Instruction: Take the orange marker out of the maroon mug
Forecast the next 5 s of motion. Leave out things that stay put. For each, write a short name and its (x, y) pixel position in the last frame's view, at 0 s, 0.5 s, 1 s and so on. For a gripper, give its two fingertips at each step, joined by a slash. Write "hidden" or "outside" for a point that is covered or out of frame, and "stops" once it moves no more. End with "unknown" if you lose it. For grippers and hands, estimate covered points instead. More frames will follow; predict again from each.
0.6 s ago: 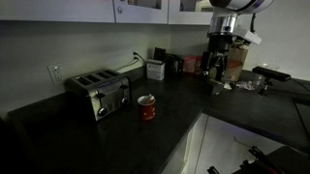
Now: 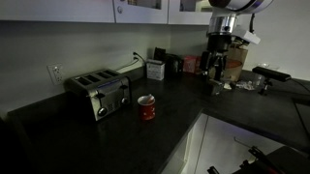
orange marker: (147, 103) (147, 103) (147, 103) (147, 103) (147, 103) (147, 103) (148, 102) (149, 101) (150, 100) (157, 91) (164, 80)
gripper: (215, 80)/(204, 81) (186, 85)/(177, 91) (169, 91)/(162, 98) (162, 93)/(155, 98) (156, 95)/(150, 99) (153, 94)/(150, 99) (151, 98)/(150, 103) (151, 101)/(151, 102) (152, 95)/(152, 97) (161, 92)/(160, 94) (167, 75)/(166, 77)

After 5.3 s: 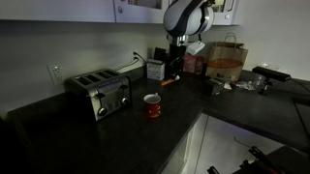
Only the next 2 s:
orange marker: (170, 81) (178, 94) (180, 104) (182, 109) (183, 113)
gripper: (175, 78)/(173, 79) (183, 92)/(181, 93) (185, 102)/(183, 103) (188, 107)/(183, 110) (190, 106)/(182, 112)

